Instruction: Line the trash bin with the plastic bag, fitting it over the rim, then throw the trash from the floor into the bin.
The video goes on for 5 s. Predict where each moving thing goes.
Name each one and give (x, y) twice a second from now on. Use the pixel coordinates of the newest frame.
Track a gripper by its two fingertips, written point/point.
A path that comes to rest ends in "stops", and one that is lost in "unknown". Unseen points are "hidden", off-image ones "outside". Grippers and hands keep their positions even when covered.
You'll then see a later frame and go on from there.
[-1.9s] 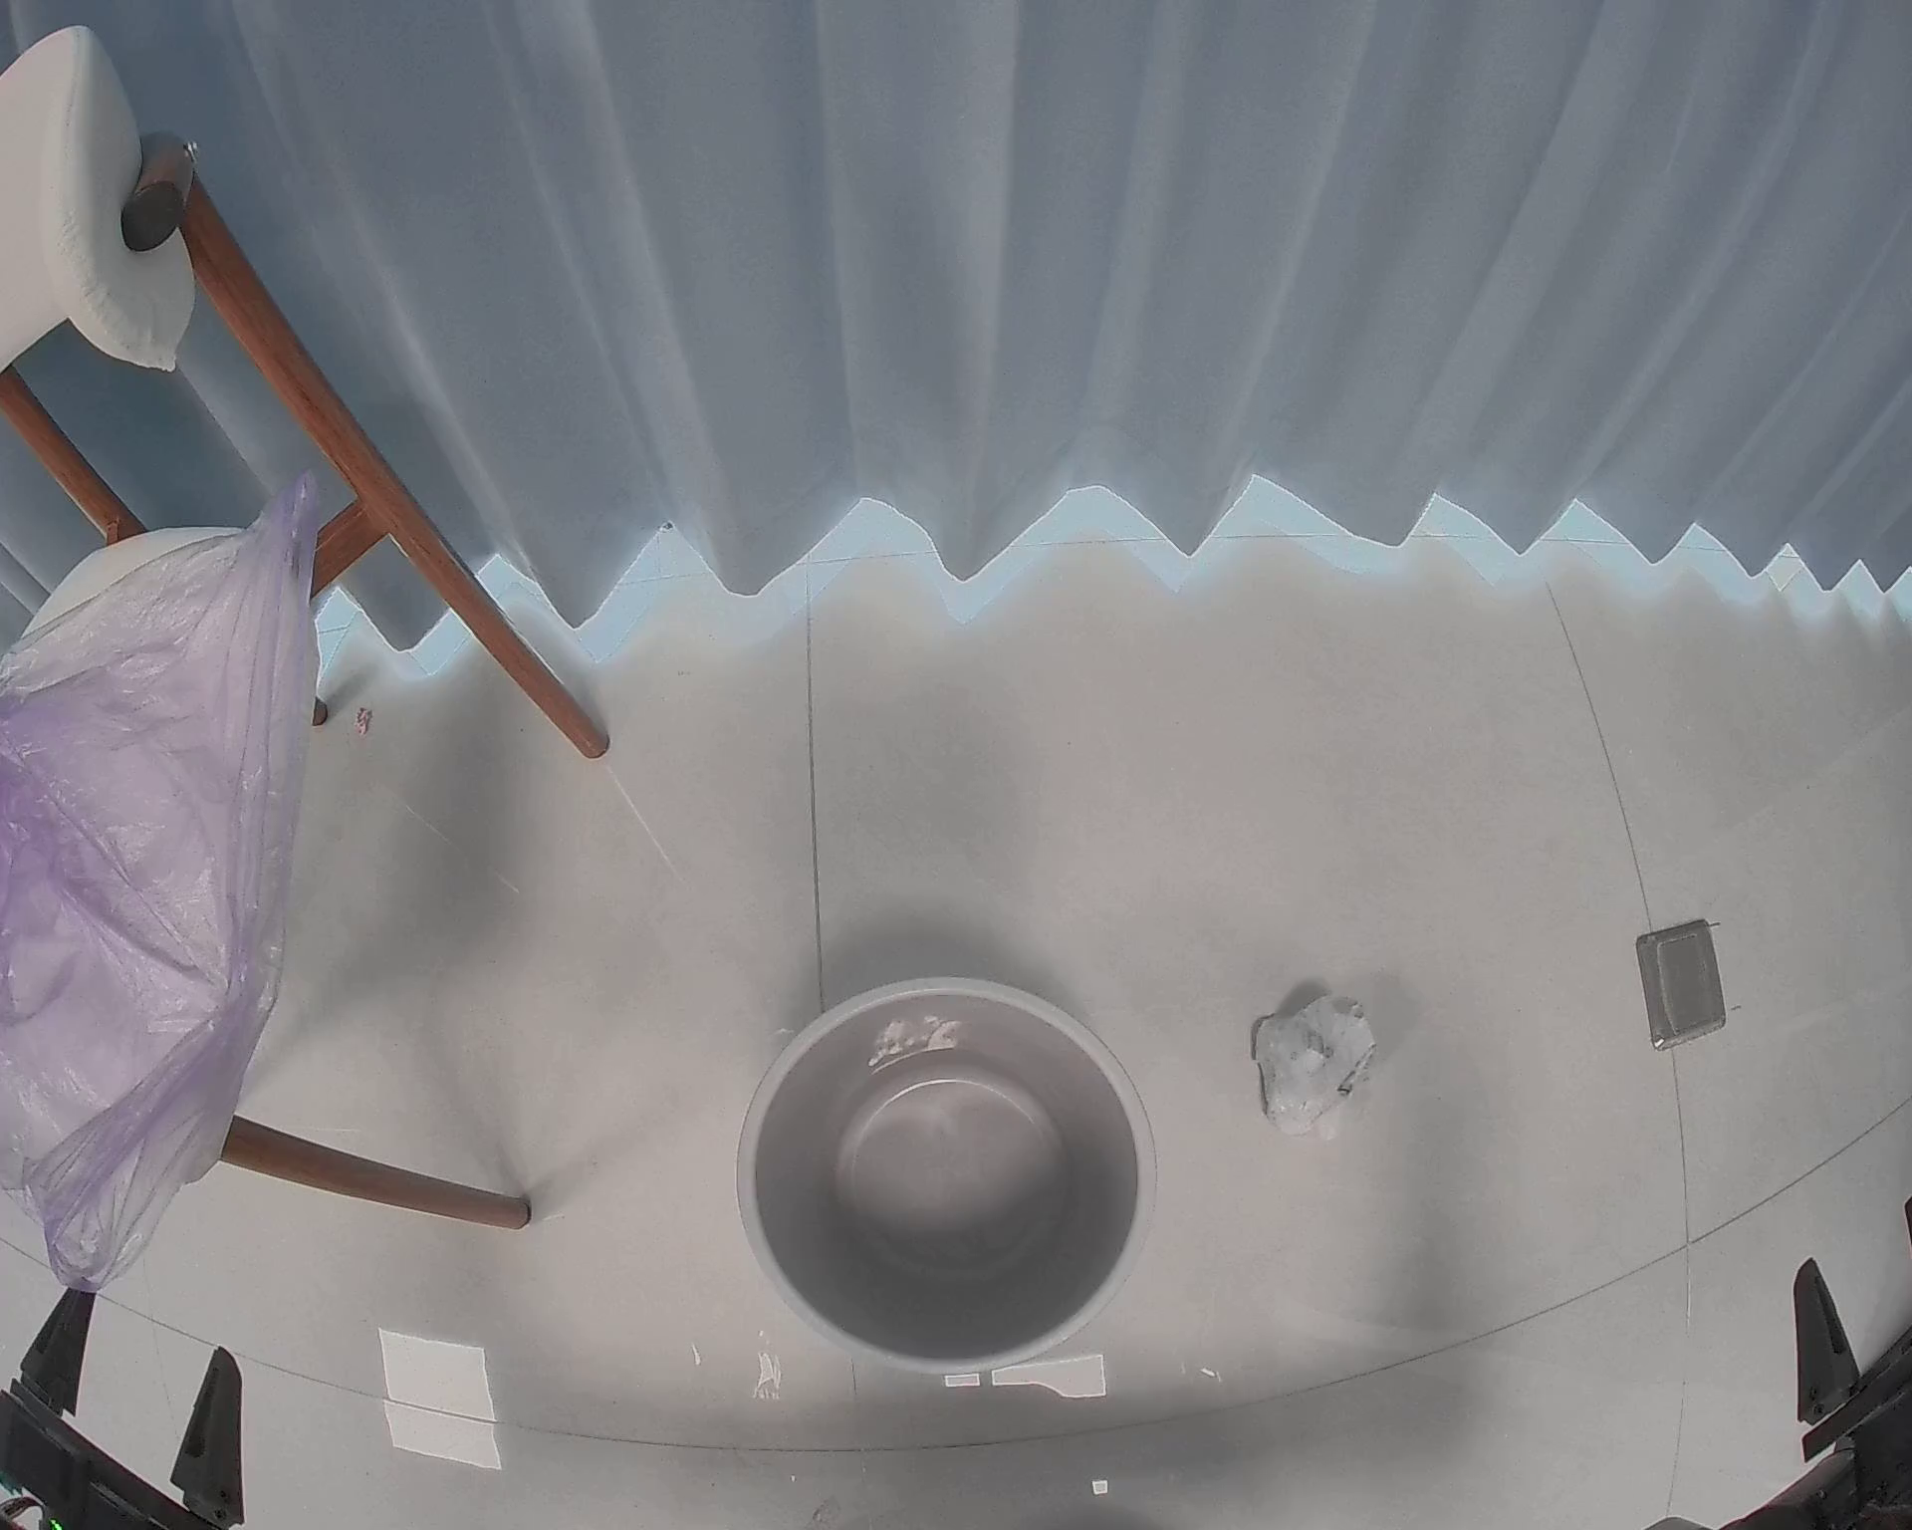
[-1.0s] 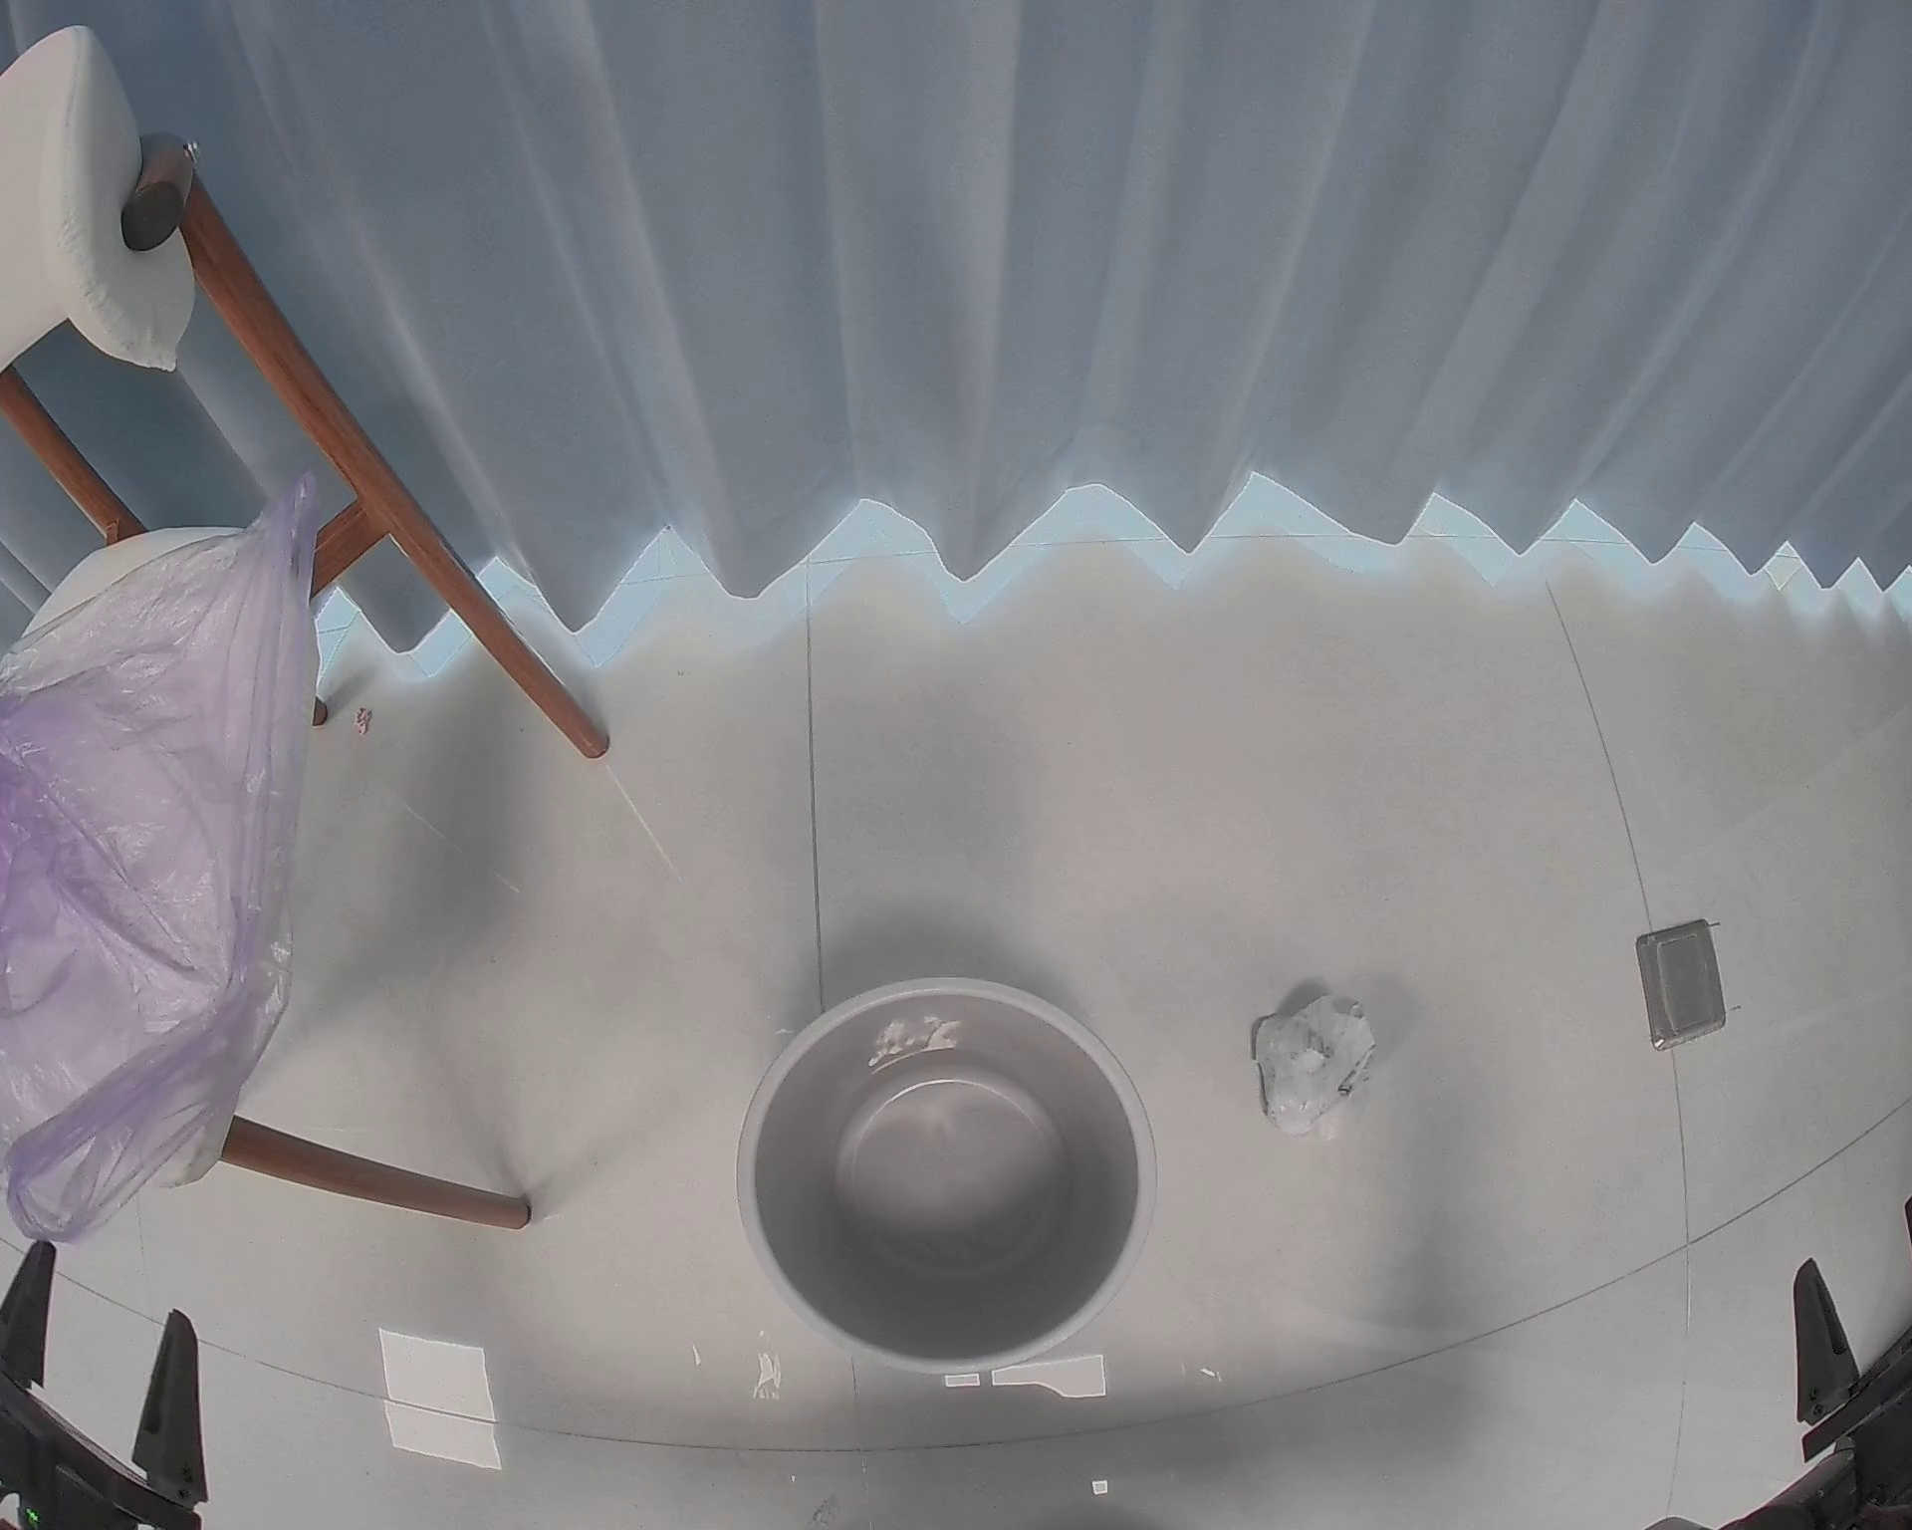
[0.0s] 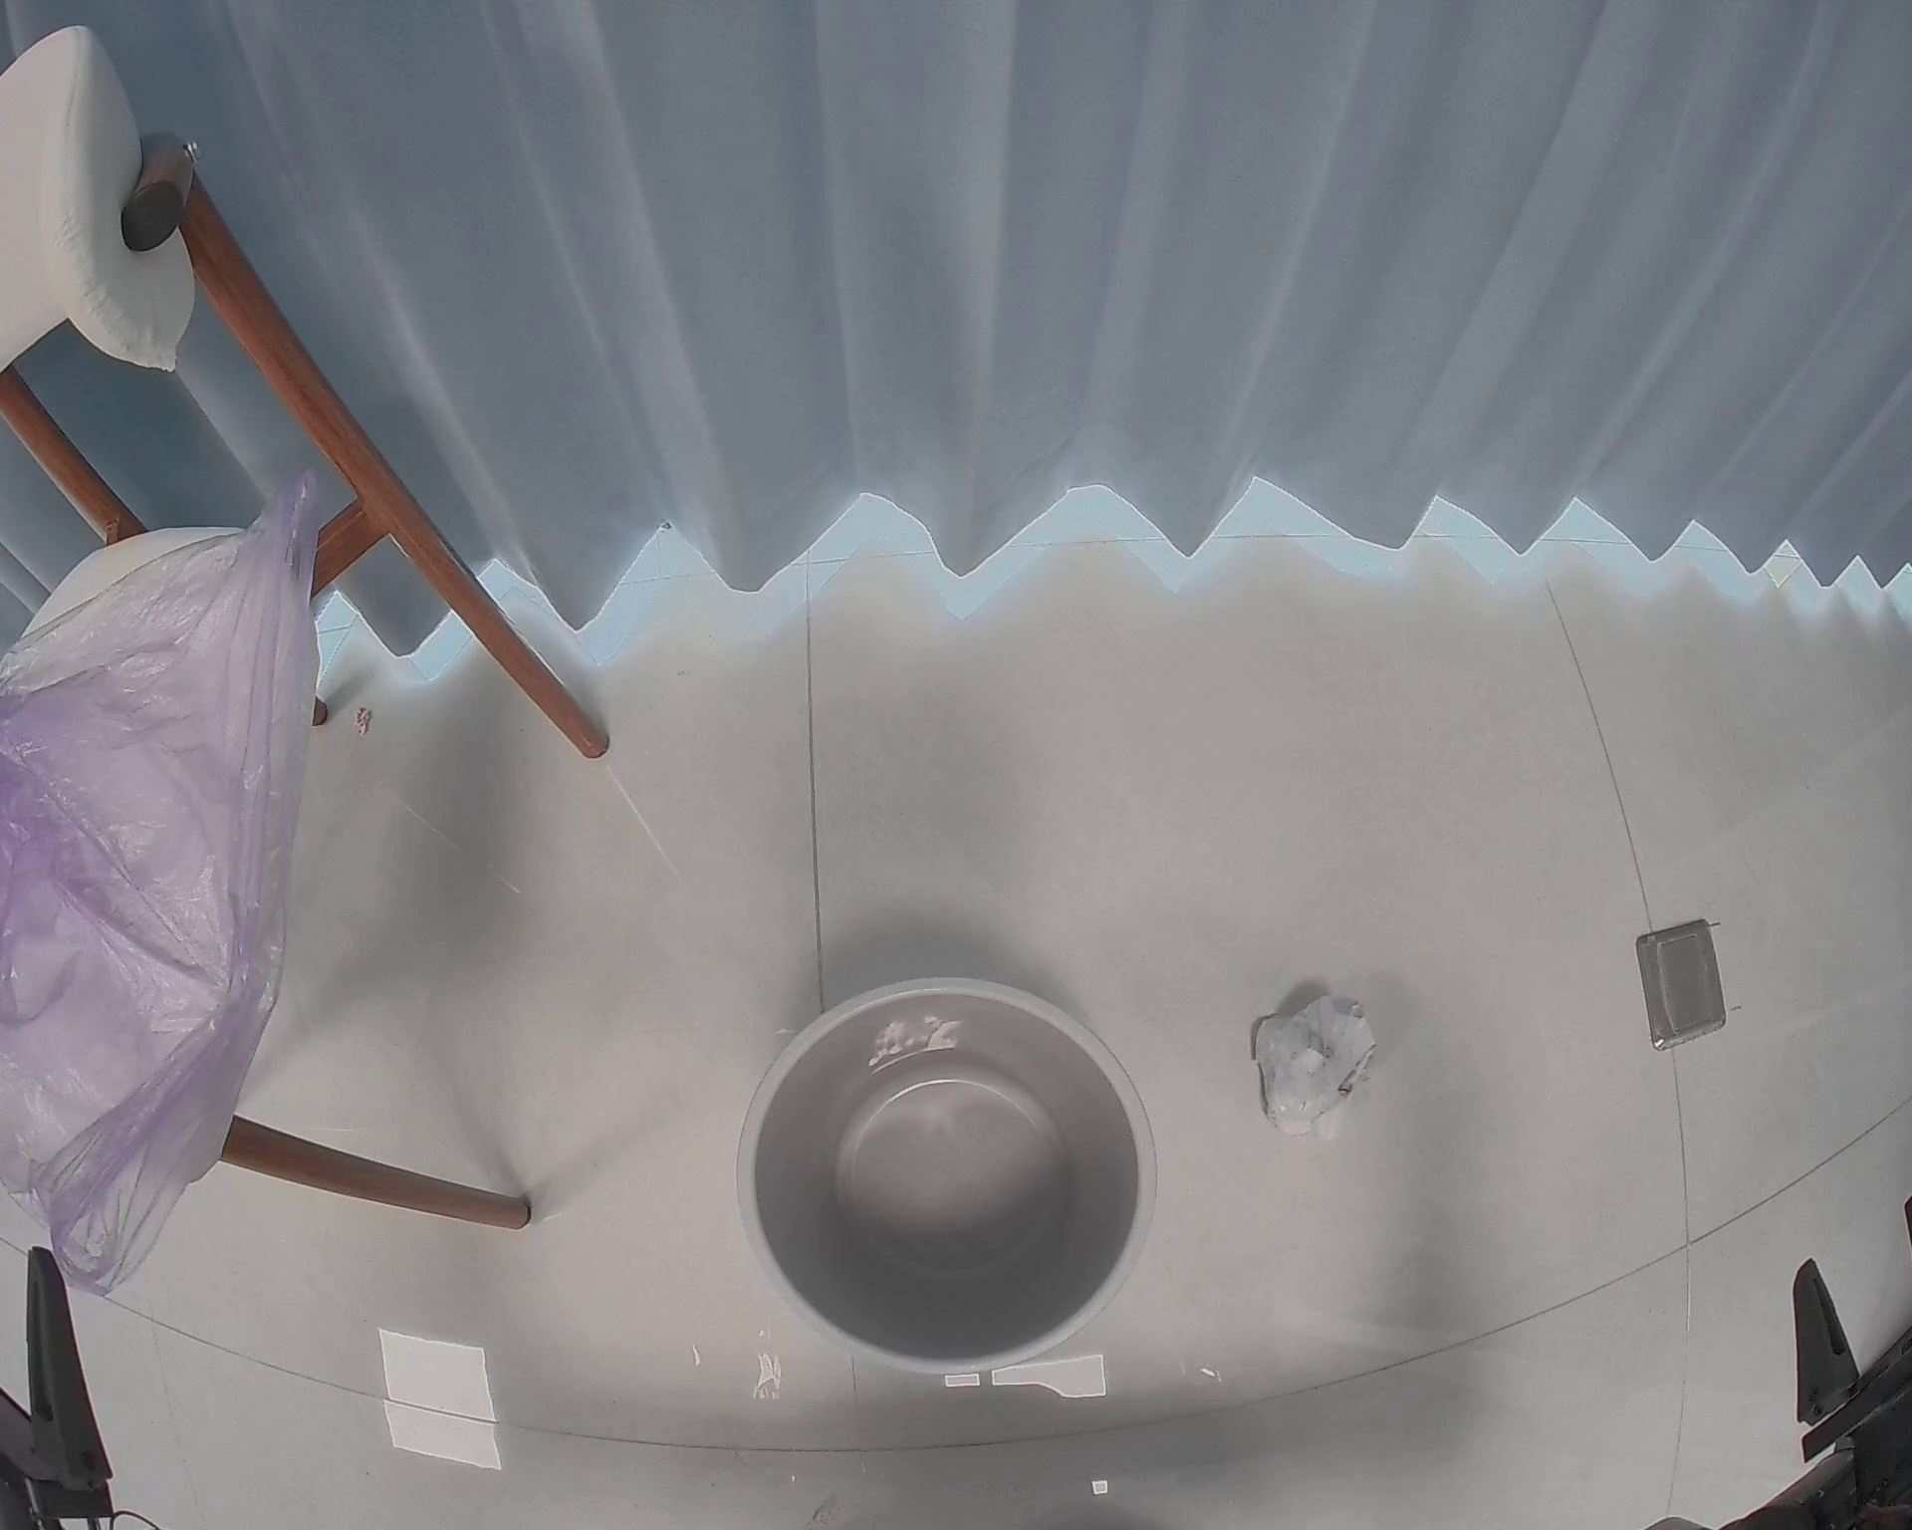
purple plastic bag: (132, 890) (132, 890) (132, 890) (132, 890) (132, 890) (132, 890) (133, 892) (138, 897) (162, 903) (221, 923) (355, 928)
robot's left gripper: outside/(41, 1253) outside/(75, 1302) (2, 1008)/(120, 1222) (169, 763)/(272, 894) (214, 634)/(376, 723) (262, 677)/(403, 806) (209, 748)/(343, 863) (255, 798)/(268, 808) (296, 766)/(305, 768) (369, 871)/(377, 870) (435, 907)/(437, 905)

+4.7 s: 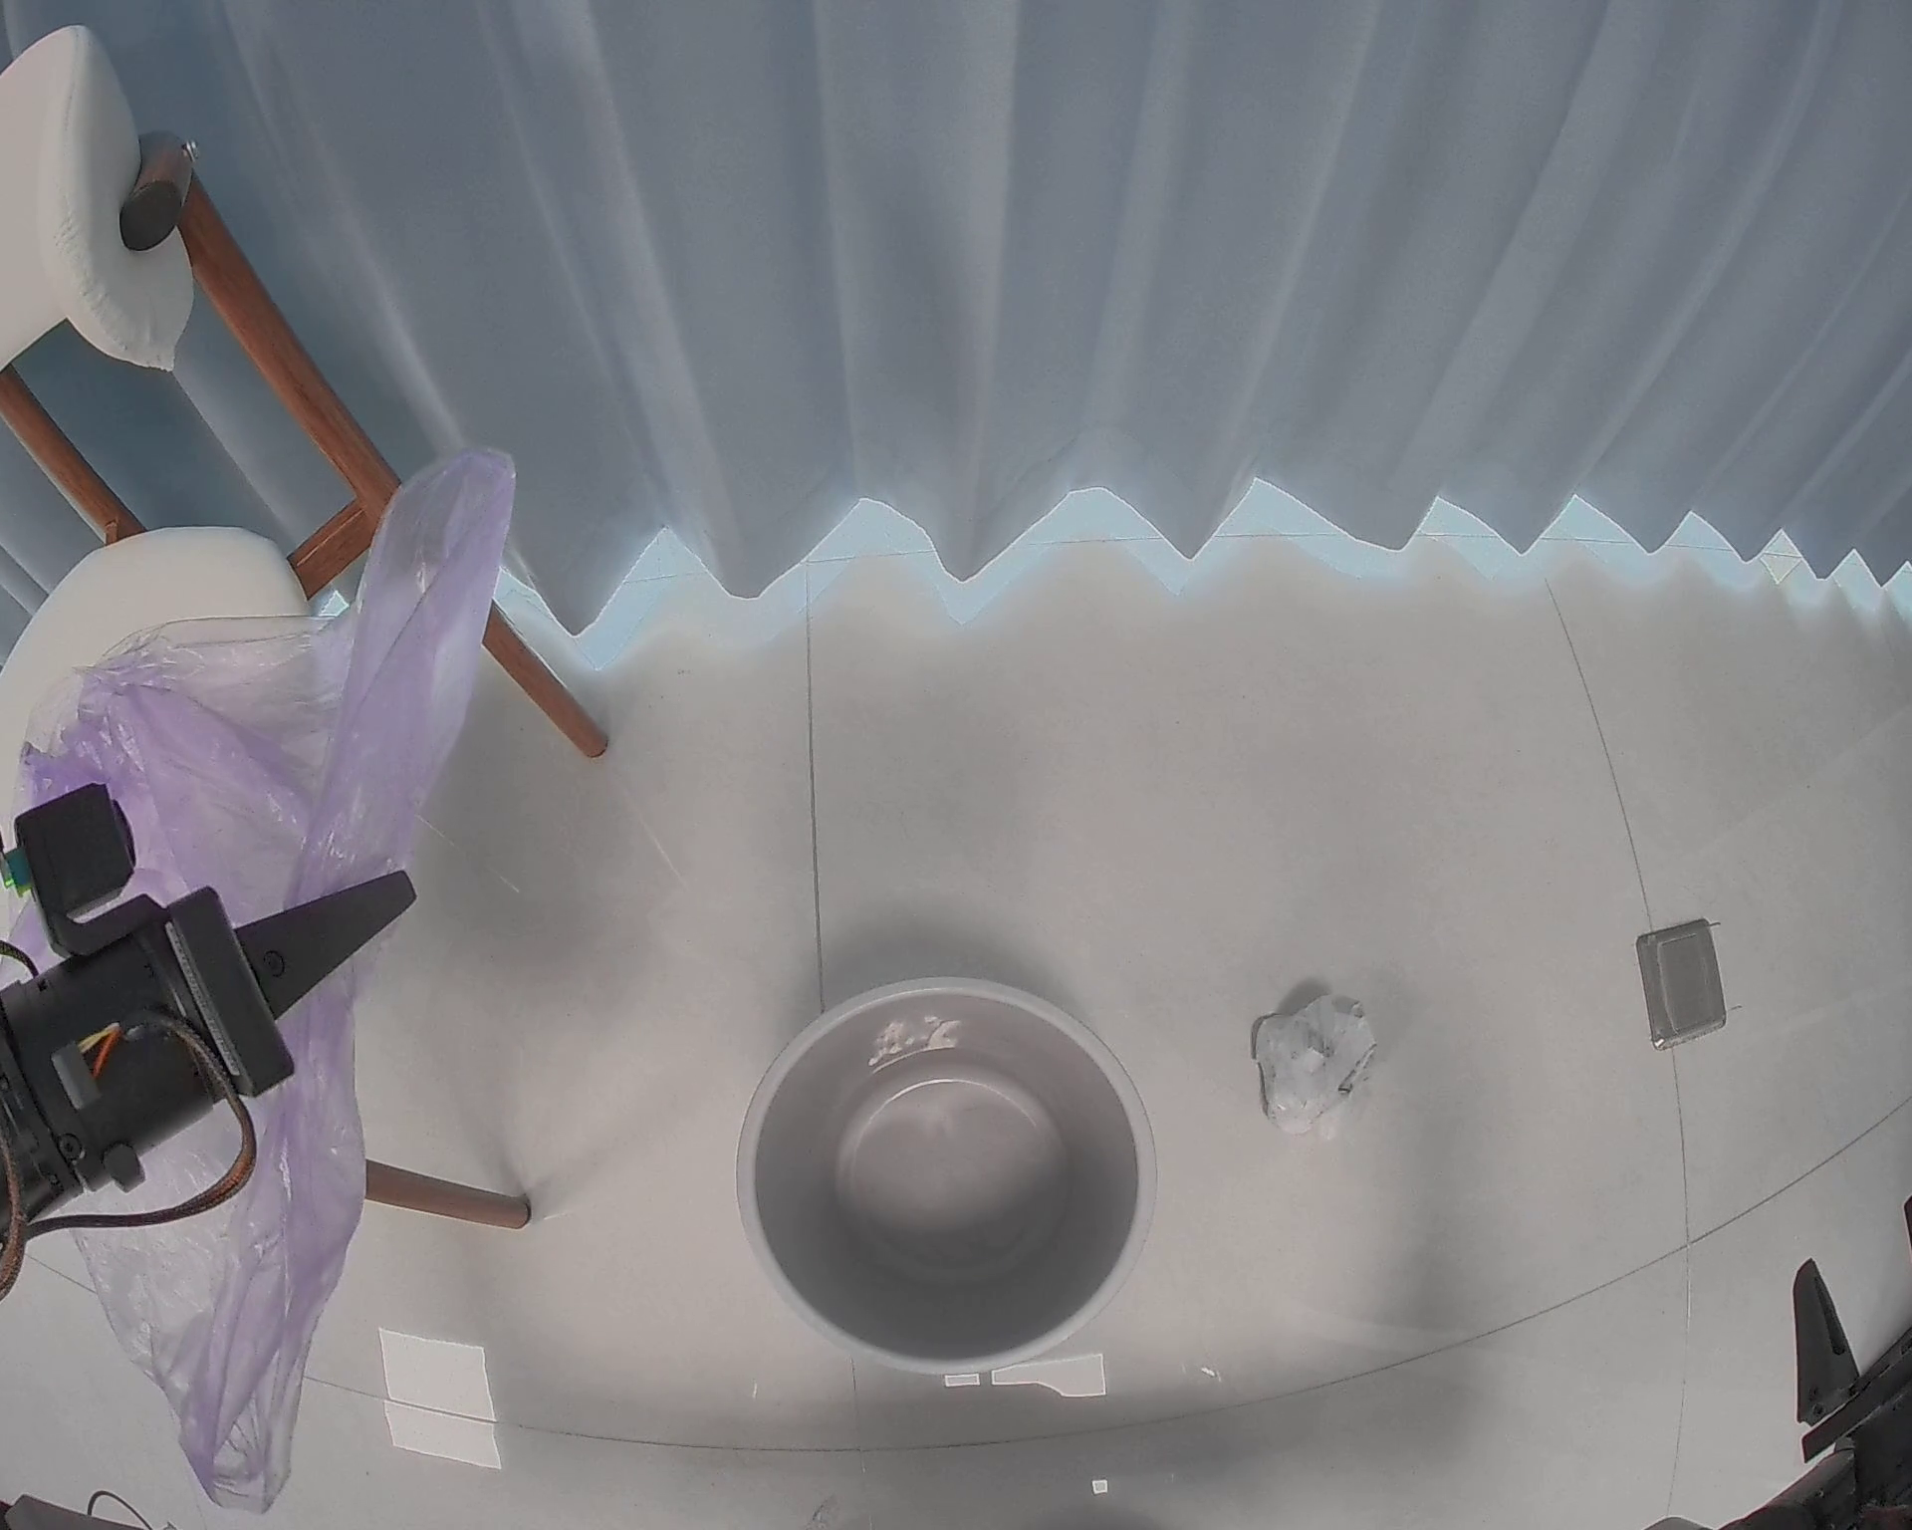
purple plastic bag: (251, 935) (424, 923) (597, 911) (737, 980) (851, 1042) (861, 1080) (837, 1078) (825, 1070) (822, 1118) (854, 1121) (902, 1130)
robot's left gripper: (399, 893)/(405, 890) (461, 918)/(462, 919) (657, 1221)/(655, 1230) (763, 1195)/(760, 1204) (738, 1147)/(738, 1151) (712, 1185)/(713, 1191) (701, 1193)/(703, 1198) (793, 1088)/(797, 1091) (913, 1034)/(919, 1036) (1037, 967)/(1042, 969) (1037, 966)/(1043, 970)

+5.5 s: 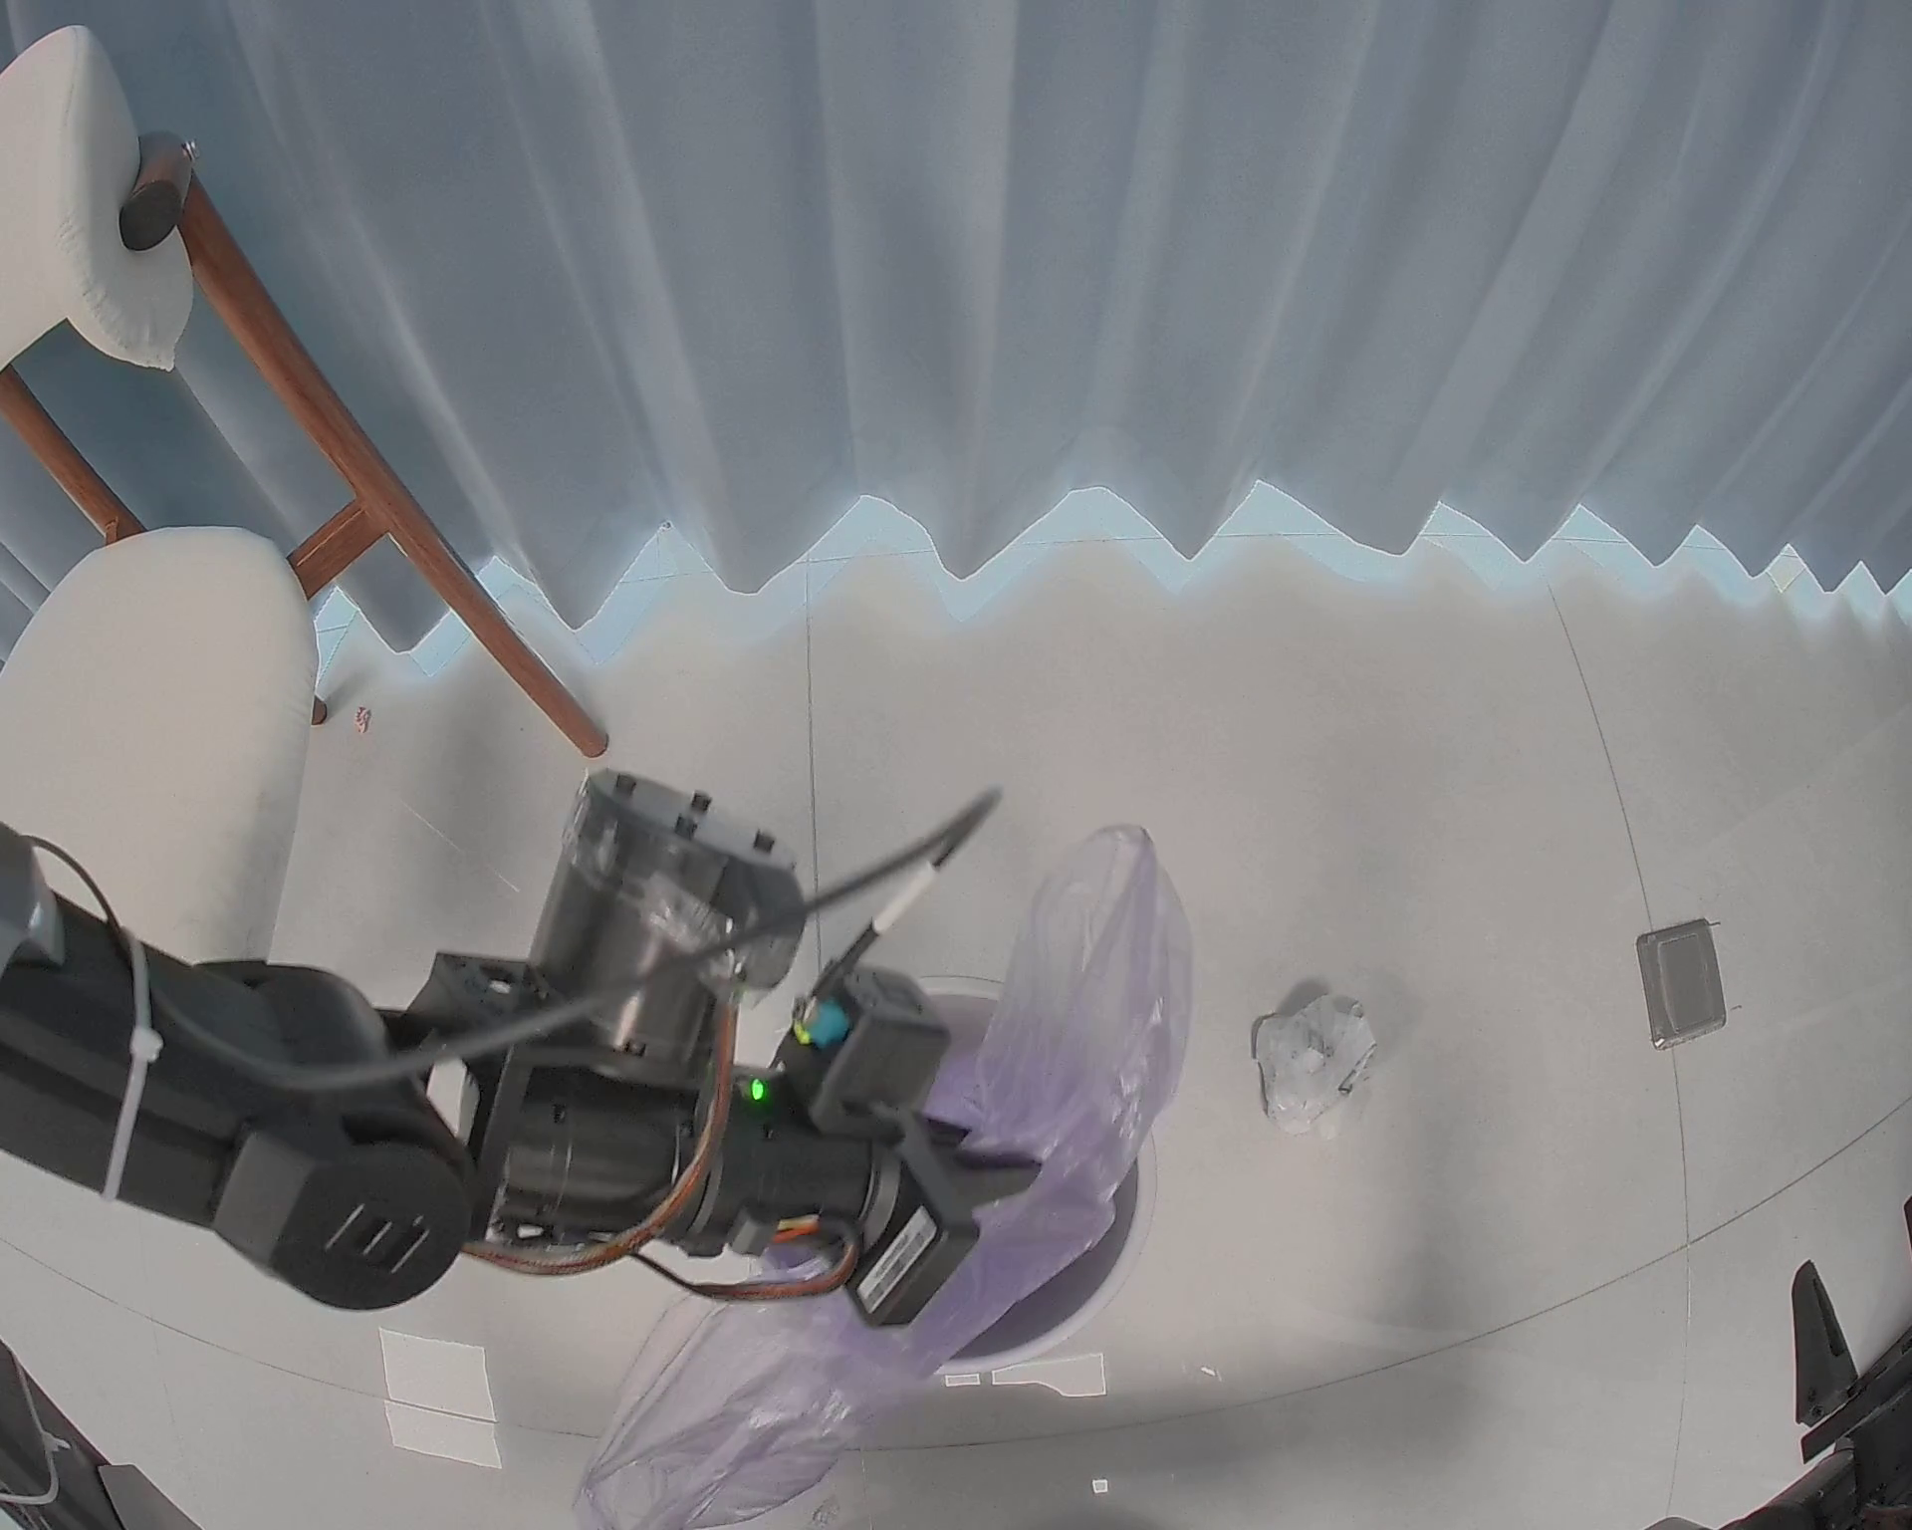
purple plastic bag: (923, 1189) (899, 1267) (907, 1240) (908, 1222) (911, 1231) (914, 1261) (917, 1279) (921, 1279) (931, 1270) (947, 1237) (989, 1183)
robot's left gripper: (1025, 1162)/(1032, 1170) (858, 1282)/(863, 1292) (915, 1206)/(922, 1216) (981, 1181)/(988, 1190) (1006, 1207)/(1013, 1217) (1003, 1256)/(1009, 1265) (1006, 1285)/(1011, 1294) (1008, 1275)/(1014, 1285) (1038, 1301)/(1045, 1310) (903, 1208)/(1042, 1374) (685, 1184)/(832, 1343)
robot's right gripper: (1808, 1272)/(1909, 1212) (1802, 1275)/(1903, 1210) (1789, 1206)/(1841, 1182) (1547, 1125)/(1619, 1169) (1276, 1056)/(1396, 1115) (1161, 1014)/(1304, 1066) (1098, 1102)/(1253, 1114) (1092, 1204)/(1248, 1198) (1106, 1173)/(1116, 1175) (1140, 1117)/(1149, 1119) (1224, 1020)/(1231, 1020)

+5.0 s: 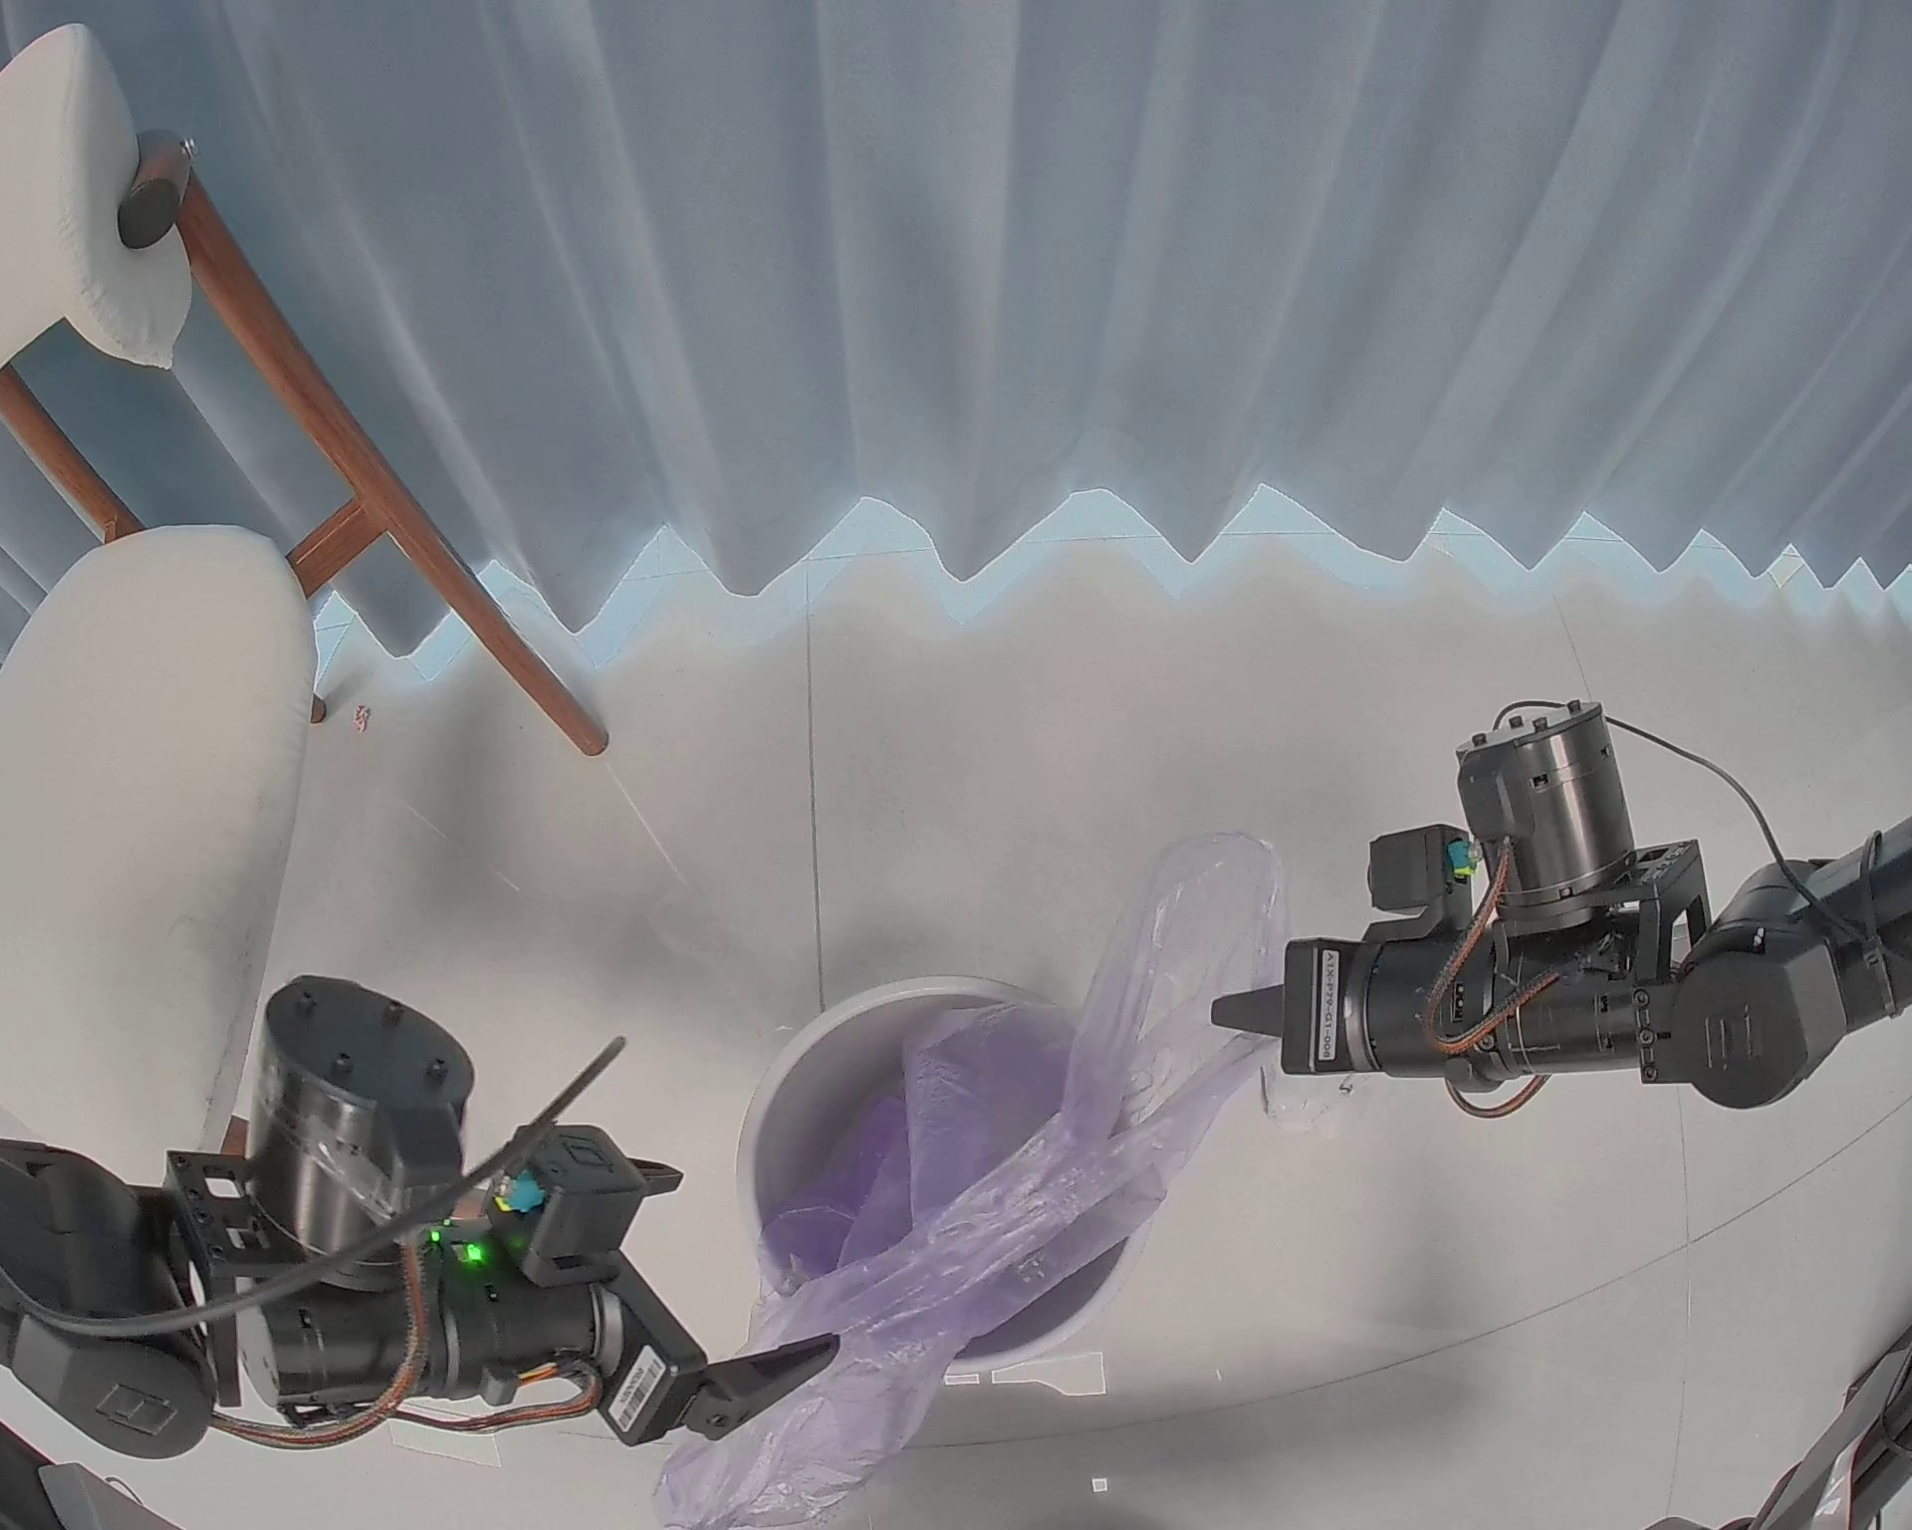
purple plastic bag: (989, 1183) (998, 1177) (998, 1180) (1009, 1179) (1023, 1180) (1022, 1170) (976, 1114) (923, 1109) (884, 1153) (911, 1115) (945, 1086)
robot's left gripper: (685, 1184)/(832, 1343) (620, 1230)/(759, 1385) (694, 1257)/(825, 1419) (762, 1209)/(896, 1357) (814, 1254)/(939, 1401) (875, 1343)/(900, 1374) (763, 1207)/(770, 1211) (761, 1177)/(768, 1180) (723, 1210)/(731, 1213) (742, 1076)/(750, 1076) (746, 1115)/(754, 1114)
robot's right gripper: (1224, 1020)/(1231, 1020) (1223, 996)/(1231, 996) (1217, 996)/(1225, 996) (1213, 983)/(1220, 983) (1216, 987)/(1224, 987) (1219, 968)/(1226, 969) (1222, 871)/(1229, 872) (1185, 967)/(1192, 968) (1040, 1066)/(1047, 1066) (1124, 989)/(1131, 989) (1212, 935)/(1219, 937)

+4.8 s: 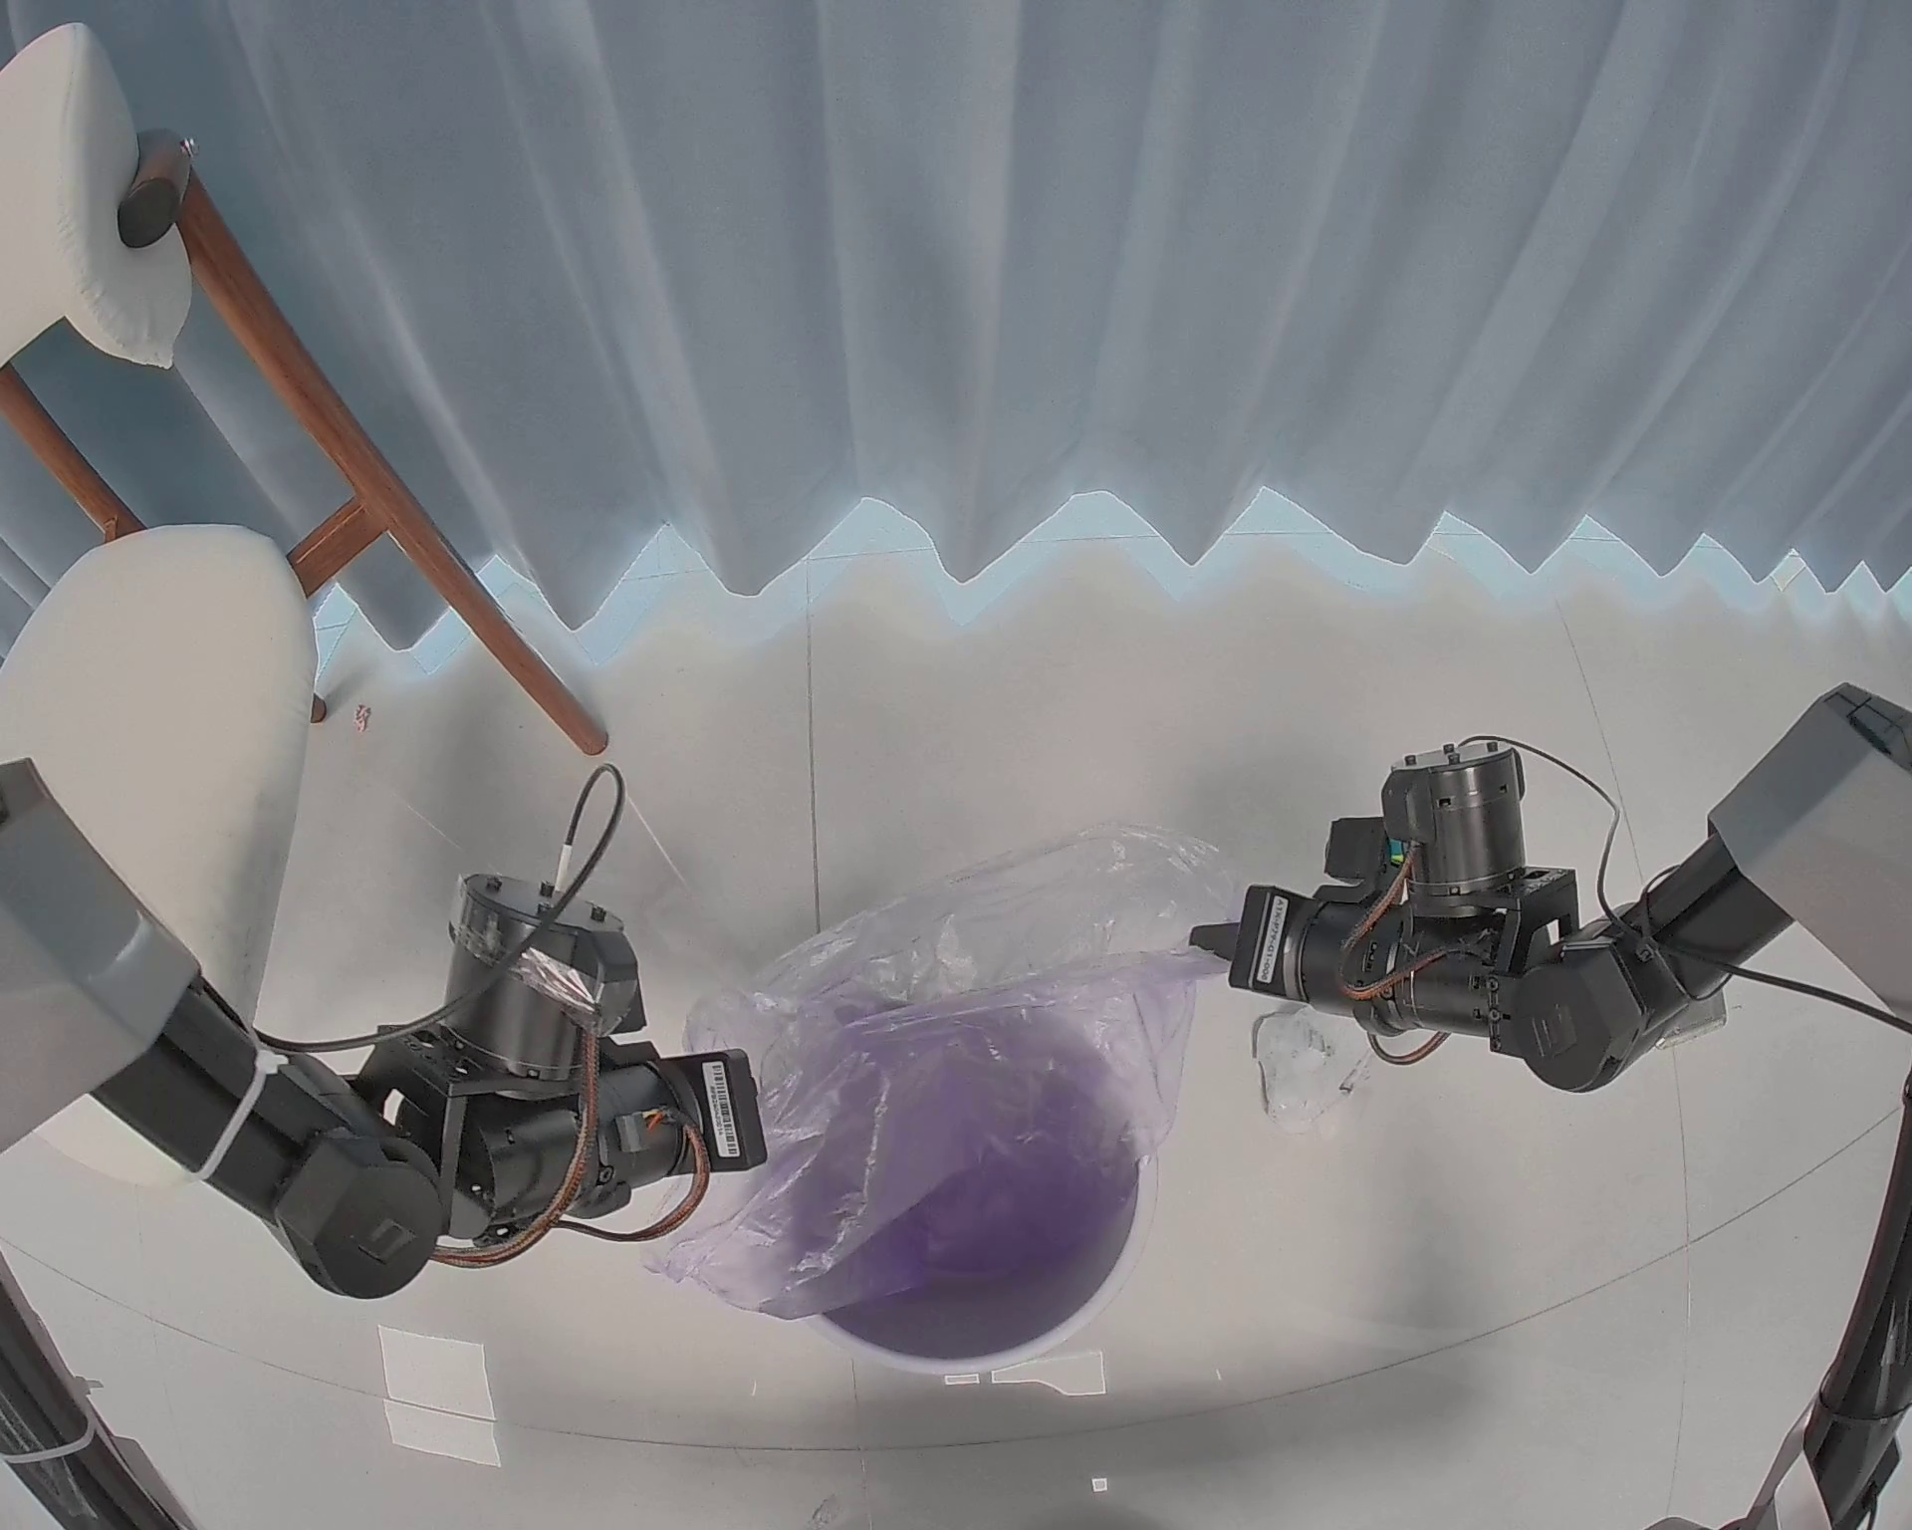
purple plastic bag: (944, 1085) (946, 1089) (940, 1106) (932, 1121) (929, 1124) (917, 1130) (923, 1100) (944, 1085) (896, 1151) (840, 1144) (851, 1115)
robot's left gripper: (746, 1092)/(754, 1091) (747, 1111)/(754, 1110) (743, 1097)/(751, 1096) (755, 1110)/(763, 1109) (756, 1107)/(764, 1106) (758, 1097)/(766, 1096) (698, 1112)/(706, 1111) (656, 1222)/(664, 1222) (638, 1293)/(646, 1293) (602, 1294)/(610, 1294) (621, 1270)/(630, 1270)
robot's right gripper: (1203, 943)/(1210, 945) (1194, 920)/(1225, 929) (1168, 910)/(1267, 989) (1011, 913)/(1119, 1029) (932, 906)/(1041, 1026) (963, 994)/(970, 1000) (1099, 929)/(1105, 936) (1243, 908)/(1248, 912) (1065, 948)/(1072, 953) (882, 927)/(888, 933) (1043, 1001)/(1049, 1007)

